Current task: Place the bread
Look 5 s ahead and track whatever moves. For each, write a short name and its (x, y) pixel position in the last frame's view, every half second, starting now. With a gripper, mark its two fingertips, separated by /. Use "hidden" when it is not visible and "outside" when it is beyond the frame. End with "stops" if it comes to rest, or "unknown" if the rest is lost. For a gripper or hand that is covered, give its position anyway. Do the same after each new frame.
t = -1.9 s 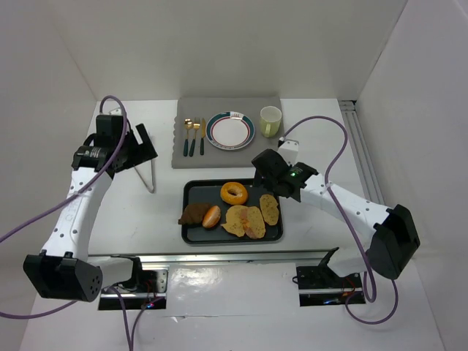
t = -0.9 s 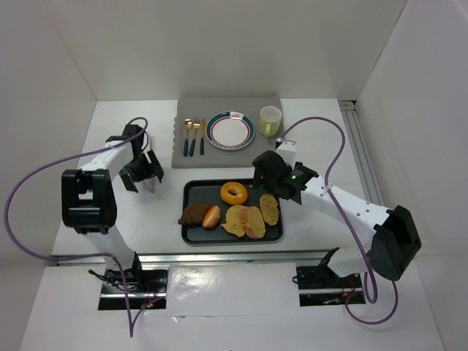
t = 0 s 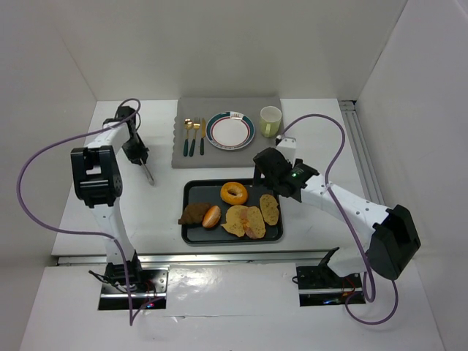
metal tongs: (141, 160) (178, 171) (200, 183) (206, 190) (202, 191) (194, 150) (208, 135) (213, 128) (210, 155) (220, 209) (222, 208)
orange bagel: (234, 193) (234, 193) (234, 193) (234, 193) (230, 192) (223, 145) (233, 129) (236, 128) stops
robot's left gripper: (141, 163)/(144, 161) (183, 159)/(193, 159) (194, 189)/(209, 189) (196, 195)/(210, 194) (202, 196)/(204, 196) (192, 155)/(194, 154) (212, 137)/(215, 136) (212, 135)/(223, 132) (202, 159)/(214, 160) (213, 216)/(224, 218) (220, 212)/(224, 213)
robot's right gripper: (261, 177)/(286, 181) (259, 168)/(285, 172) (264, 161)/(291, 166) (264, 161)/(291, 167) (264, 165)/(291, 171) (263, 165)/(290, 170) (265, 164)/(291, 170) (265, 165)/(291, 171) (263, 166)/(289, 172) (272, 159)/(299, 166) (272, 159)/(299, 166)

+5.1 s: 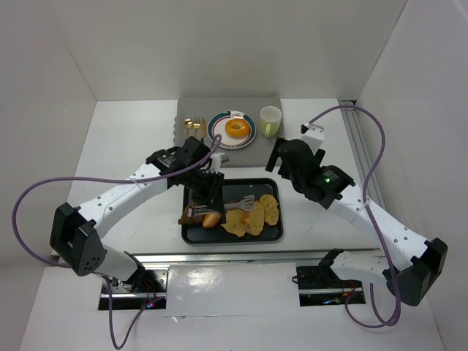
metal tongs: (222, 207) (212, 171) (201, 135) (198, 124) (188, 119) (190, 158) (203, 193) (208, 208) (213, 209) (204, 170) (211, 123)
oval bread slice: (254, 218) (243, 179) (226, 140) (222, 130) stops
broad bread slice: (235, 220) (235, 220) (235, 220) (235, 220) (235, 220) (235, 220) (236, 220) (237, 219) (237, 212) (226, 165) (232, 113)
robot's left gripper: (221, 211)/(224, 212) (209, 168)/(213, 168) (198, 131)/(201, 130) (195, 131)/(202, 127) (183, 126)/(194, 122) (184, 157)/(197, 157) (199, 195)/(212, 200) (204, 213)/(216, 217) (213, 215)/(213, 215) (207, 181)/(207, 181) (210, 120)/(210, 120)
robot's right gripper: (272, 159)/(299, 166) (273, 159)/(300, 166) (274, 158)/(301, 165) (274, 159)/(301, 166) (272, 160)/(299, 167) (271, 160)/(297, 168) (265, 163)/(291, 169) stops

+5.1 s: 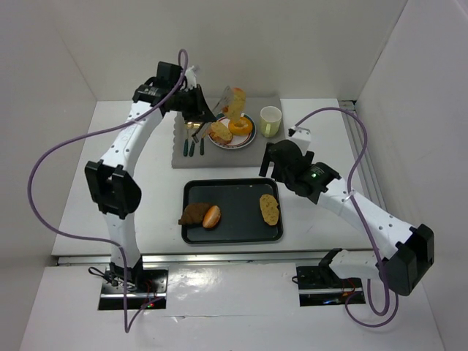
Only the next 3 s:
metal tongs: (213, 115) (209, 120) (207, 123) (204, 122) (169, 125) (148, 140) (141, 155)
broad bread slice: (234, 104) (229, 116) (223, 118) stops
robot's left gripper: (215, 120)/(215, 120) (212, 125)/(212, 125) (205, 132)/(213, 126) (200, 132)/(209, 126) (171, 128)/(181, 123) (137, 154)/(153, 148) (133, 144)/(155, 136)
robot's right gripper: (266, 166)/(292, 171) (265, 166)/(291, 170) (264, 166)/(290, 170) (263, 167)/(289, 171) (263, 166)/(289, 171) (259, 166)/(285, 170) (254, 168)/(279, 171)

